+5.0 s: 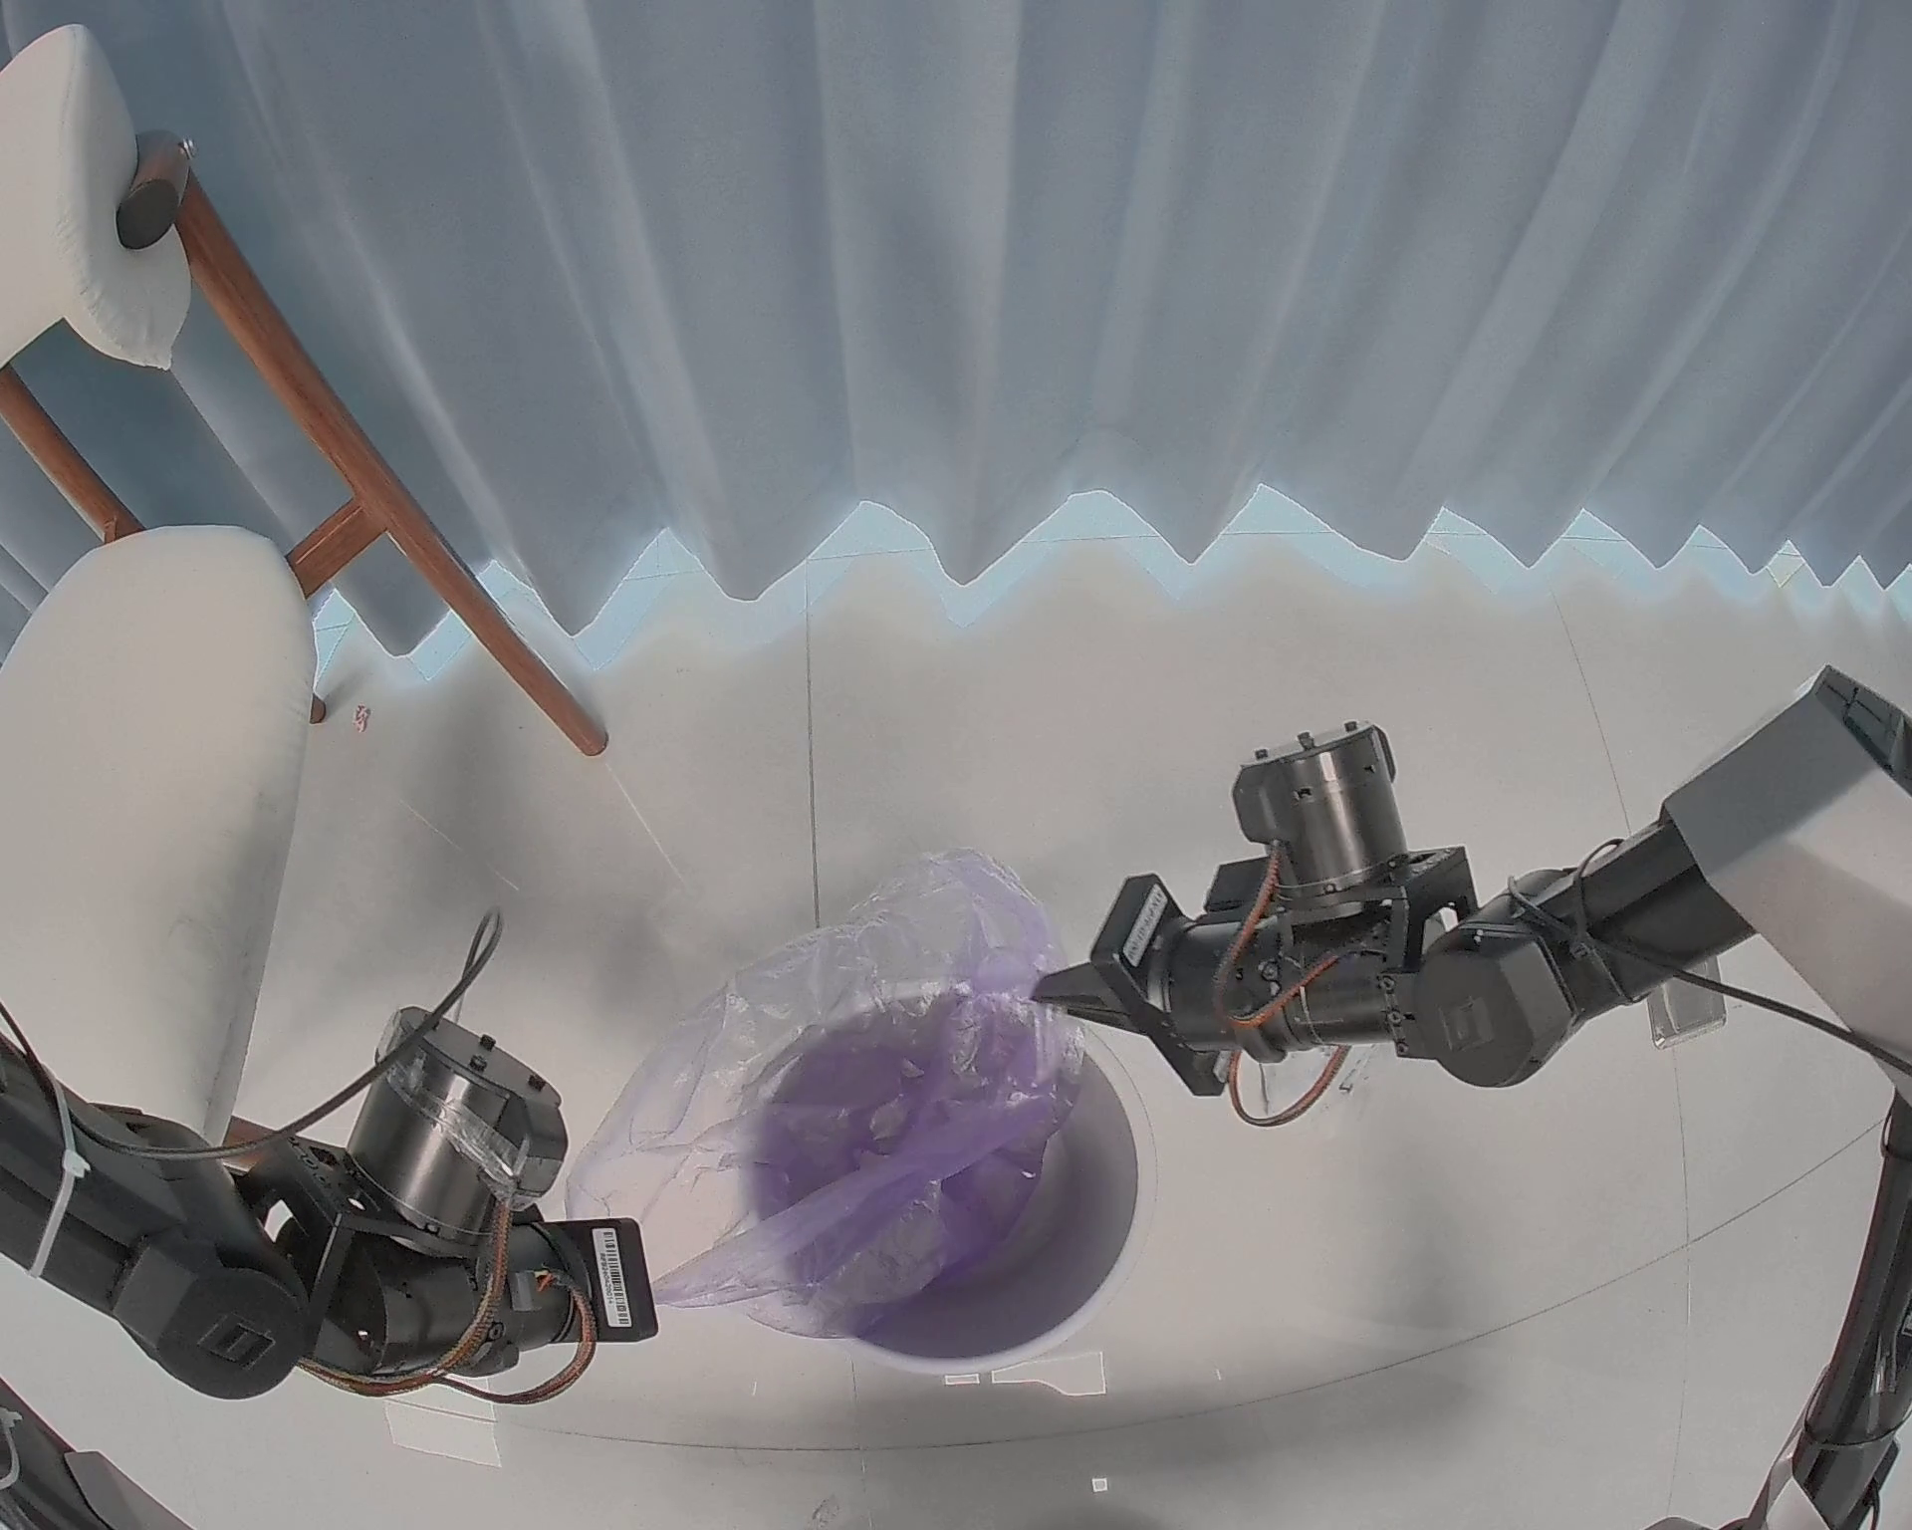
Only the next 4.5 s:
purple plastic bag: (851, 1115) (917, 1097) (950, 1112) (953, 1116) (956, 1121) (954, 1143) (953, 1165) (955, 1175) (957, 1185) (959, 1192)
robot's left gripper: (621, 1270)/(630, 1270) (666, 1264)/(674, 1264) (678, 1307)/(687, 1307) (721, 1319)/(730, 1319) (724, 1328)/(733, 1329) (714, 1336)/(723, 1337) (712, 1365)/(720, 1368) (705, 1402)/(713, 1406) (722, 1409)/(730, 1412) (725, 1407)/(734, 1410)
robot's right gripper: (1043, 1001)/(1049, 1007) (1219, 983)/(1224, 988) (1244, 947)/(1300, 1009) (1144, 1040)/(1248, 1154) (1035, 1080)/(1142, 1179) (1084, 1211)/(1091, 1216) (1139, 1319)/(1146, 1323) (1154, 1340)/(1161, 1342) (1161, 1321)/(1169, 1322) (1117, 1321)/(1243, 1338)

